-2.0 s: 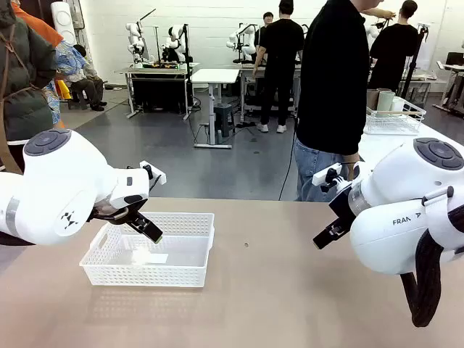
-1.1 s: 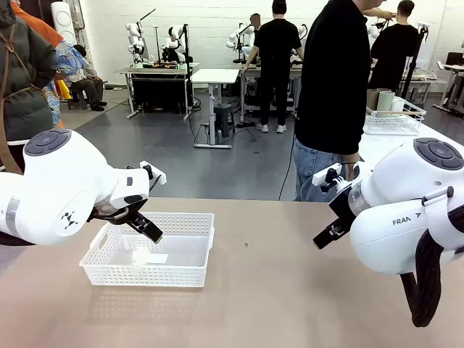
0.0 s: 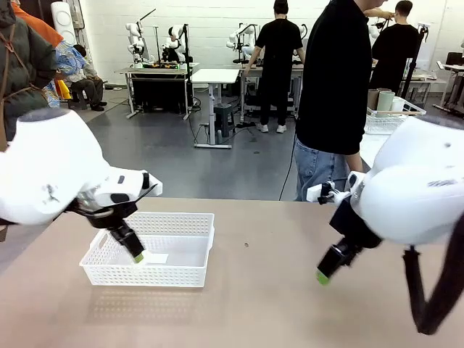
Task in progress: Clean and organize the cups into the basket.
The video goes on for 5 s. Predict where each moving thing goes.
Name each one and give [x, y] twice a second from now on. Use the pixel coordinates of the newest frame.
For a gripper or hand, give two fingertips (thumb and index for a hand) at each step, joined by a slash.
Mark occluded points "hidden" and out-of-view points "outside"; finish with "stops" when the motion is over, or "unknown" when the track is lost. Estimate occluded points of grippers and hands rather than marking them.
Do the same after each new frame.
brown cup: [372, 102] hidden hidden hidden hidden hidden hidden hidden [378, 80] [380, 82] [398, 102]
blue cloth: hidden hidden hidden hidden hidden hidden [394, 106] [395, 104] [396, 100] [391, 110] [390, 125]
hand on the left: [361, 175]/[358, 183] [368, 160]/[367, 168] [375, 145]/[377, 152] [382, 130]/[386, 137] [389, 115]/[395, 121] [396, 101]/[404, 106] [403, 86]/[413, 90] [399, 74]/[409, 76] [387, 64]/[396, 62] [409, 72]/[422, 75] [416, 88]/[430, 92]
hand on the right: outside outside outside outside outside outside [397, 74]/[403, 80] [389, 73]/[395, 80] [375, 73]/[382, 79] [373, 80]/[382, 87] [386, 84]/[393, 91]
robot's left gripper: [139, 259]/[120, 239] [74, 259]/[64, 230] [86, 245]/[76, 224] [16, 187]/[35, 192] outside outside outside stops
robot's right gripper: [346, 264]/[322, 281] [415, 304]/[386, 326] [398, 282]/[380, 294] outside outside outside outside outside outside outside outside

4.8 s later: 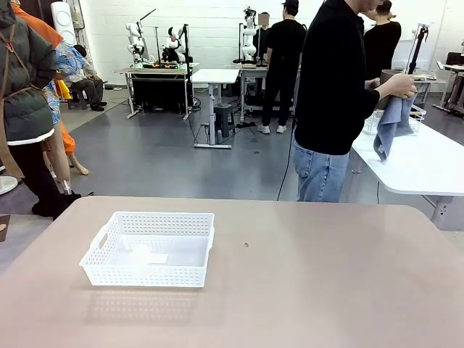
brown cup: [386, 88] [416, 123] [348, 228] [352, 244] stops
blue cloth: [393, 122] [386, 130] [382, 133] [380, 136] [372, 130] [363, 125] [355, 120] [357, 121] [366, 125] [382, 117] [390, 105]
hand on the left: [409, 76]/[422, 78] [428, 106]/[443, 112] [369, 210]/[344, 212] [365, 207]/[356, 231] [368, 167]/[364, 184] [371, 127]/[371, 137] [373, 86]/[379, 90] [378, 86]/[384, 91] [389, 83]/[395, 88] [397, 77]/[403, 81] [397, 71]/[402, 75]
hand on the right: [378, 80]/[386, 87] [397, 91]/[403, 96] [388, 101]/[399, 106] [387, 104]/[397, 110] [381, 96]/[389, 102] [374, 88]/[381, 93] [368, 80]/[373, 84] [373, 81]/[378, 85] [384, 79]/[391, 83] [391, 77]/[399, 81] outside
robot's left gripper: outside outside outside outside outside outside outside [60, 194]/[41, 201] [83, 214]/[61, 217] [82, 212]/[61, 215] [99, 207]/[71, 205]
robot's right gripper: outside outside outside outside outside outside outside outside [463, 272]/outside [463, 272]/outside [458, 272]/outside

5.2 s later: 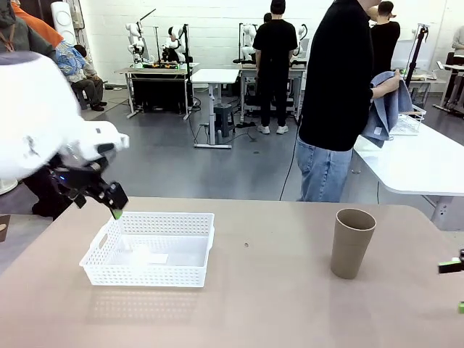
blue cloth: [388, 107] [396, 95] [400, 87] [400, 84] [399, 84] [398, 86] [398, 89] stops
hand on the left: [397, 71]/[401, 75] [388, 61]/[400, 67] [387, 61]/[400, 69] [387, 65]/[399, 71] [387, 67]/[398, 72] [391, 67]/[400, 73] [395, 67]/[402, 74] [394, 70]/[402, 75] [394, 70]/[402, 75] [394, 66]/[400, 71] [394, 64]/[397, 67]
robot's left gripper: [116, 215]/[82, 205] [94, 228]/[55, 213] [96, 241]/[57, 232] [100, 242]/[60, 234] [99, 244]/[59, 235] [99, 244]/[59, 235] [97, 247]/[59, 238] [103, 254]/[69, 242] [99, 255]/[64, 245] [102, 256]/[66, 251] [102, 258]/[65, 253]
robot's right gripper: [440, 271]/[461, 310] [398, 267]/[410, 302] [388, 251]/[397, 284] [380, 259]/[385, 287] [380, 257]/[385, 285] [380, 257]/[385, 285] [374, 242]/[379, 265] [374, 238]/[380, 256] [365, 240]/[370, 257] [360, 236]/[367, 252] [356, 236]/[364, 253]

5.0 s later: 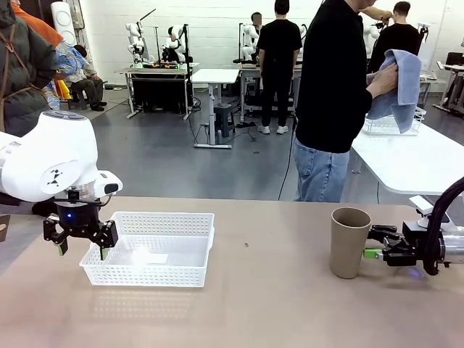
white plastic basket: [150, 249] [150, 249] [150, 249] [150, 249] [150, 249] [150, 249] [152, 249] [160, 248] [177, 247] [203, 247] [236, 247]
brown cup: [349, 242] [351, 243] [352, 244] [348, 244] [345, 245] [343, 245] [344, 246] [347, 235] [353, 210] [359, 180] [364, 161]
blue cloth: [397, 90] [395, 94] [394, 98] [396, 98] [396, 98] [397, 99] [397, 99] [395, 99] [391, 99] stops
hand on the left: [394, 64]/[397, 67] [390, 68]/[400, 70] [392, 73]/[402, 74] [395, 76]/[407, 79] [393, 75]/[406, 80] [386, 67]/[407, 82] [382, 73]/[408, 82] [380, 77]/[406, 82] [381, 78]/[401, 85] [383, 79]/[399, 88] [386, 81]/[403, 91]
robot's left gripper: [102, 258]/[65, 253] [102, 259]/[66, 254] [103, 260]/[67, 255] [105, 268]/[69, 263] [110, 267]/[73, 264] [97, 269]/[93, 268] [103, 267]/[89, 267] [99, 267]/[97, 267] [105, 265]/[103, 265] [148, 261]/[146, 261] [184, 260]/[182, 260]
robot's right gripper: [356, 236]/[364, 253] [355, 239]/[365, 257] [354, 246]/[367, 265] [344, 246]/[357, 266] [333, 249]/[346, 270] [324, 256]/[333, 270] [323, 256]/[331, 270] [326, 259]/[330, 265] [326, 240]/[335, 259] [338, 180]/[343, 200] [341, 171]/[344, 190]

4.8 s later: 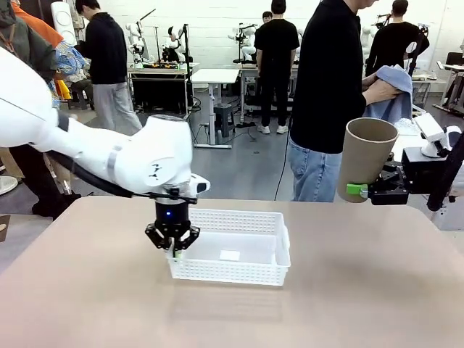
white plastic basket: [229, 247] [246, 247] stops
brown cup: [365, 159] [363, 164] [323, 170] [294, 182] [299, 208] [271, 204] [272, 208] [269, 216] [265, 228] [268, 228] [269, 233]
blue cloth: [389, 99] [389, 102] hidden hidden hidden [392, 112] hidden hidden hidden hidden hidden
robot's left gripper: [173, 261]/[171, 260] [191, 260]/[189, 260] stops
robot's right gripper: [342, 169]/[345, 188] [340, 173]/[343, 193] [327, 194]/[333, 218] [295, 180]/[296, 204] [315, 213]/[321, 236] [283, 215]/[293, 233] [283, 218]/[292, 236] [283, 219]/[291, 237] [279, 233]/[279, 252] stops

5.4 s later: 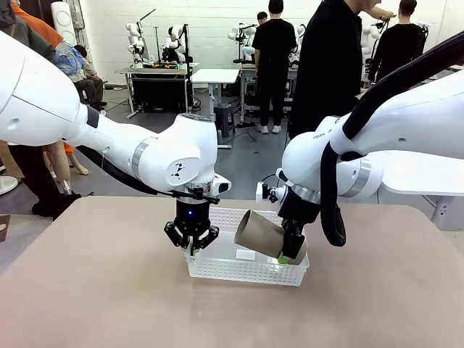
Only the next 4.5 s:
brown cup: [269, 238] [267, 249] [268, 255] stops
green cup: hidden hidden hidden hidden [380, 99] [387, 113] [377, 178] [374, 218] [379, 234] [381, 241]
blue cloth: hidden hidden hidden hidden [386, 114] [385, 112] [384, 113] [381, 111] [379, 108] [370, 108]
hand on the left: outside outside outside outside [395, 84]/[406, 89] [404, 99]/[414, 108] [392, 152]/[387, 171] [395, 164]/[388, 181] [410, 141]/[414, 149] [396, 103]/[400, 109]
hand on the right: outside outside outside outside outside [391, 89]/[400, 87] [391, 95]/[405, 88] [391, 96]/[405, 88] [390, 92]/[401, 88] [375, 85]/[384, 84]
robot's right gripper: [280, 246]/[280, 263] [278, 249]/[279, 269] [281, 248]/[281, 268] [283, 188]/[285, 208] [364, 168]/[380, 185] [410, 177]/[427, 194] [451, 188]/outside [458, 191]/outside stops

